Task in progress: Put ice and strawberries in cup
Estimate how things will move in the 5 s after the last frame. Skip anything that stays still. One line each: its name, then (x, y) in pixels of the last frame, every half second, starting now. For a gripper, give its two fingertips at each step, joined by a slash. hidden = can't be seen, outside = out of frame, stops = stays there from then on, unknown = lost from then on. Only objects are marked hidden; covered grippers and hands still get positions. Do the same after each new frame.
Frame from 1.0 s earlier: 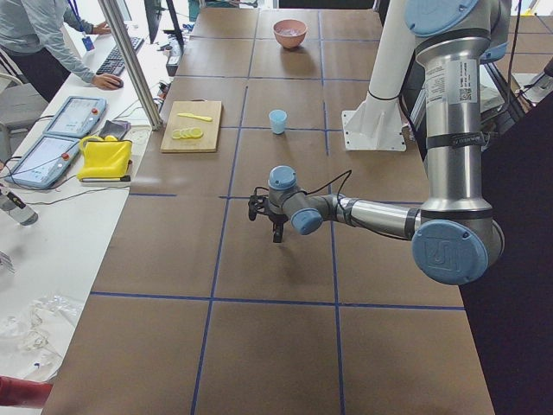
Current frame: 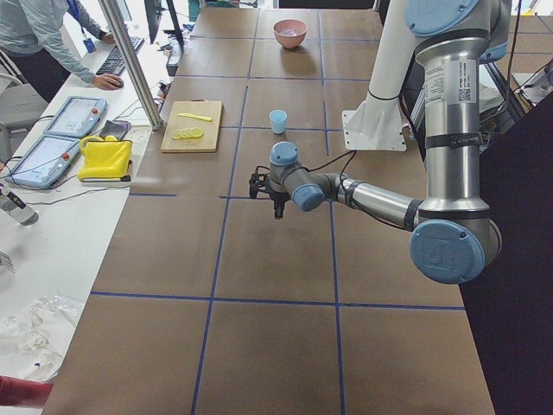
robot's left gripper: (278, 218)/(278, 212) (275, 167)/(274, 162) (278, 124)/(276, 119) (273, 116)/(271, 112) (279, 116)/(276, 111) (282, 117)/(276, 105) (282, 128)/(279, 114) (273, 158)/(279, 142) (254, 211)/(267, 191) (253, 272)/(266, 245) (264, 293)/(276, 264)

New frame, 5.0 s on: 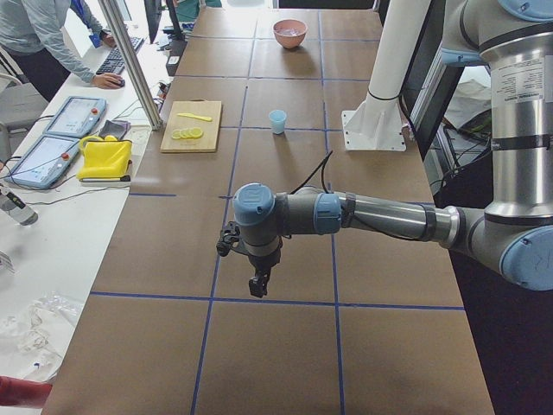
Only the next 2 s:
robot's left gripper: (263, 293)/(276, 264) (265, 307)/(275, 276) (266, 311)/(271, 278) stops

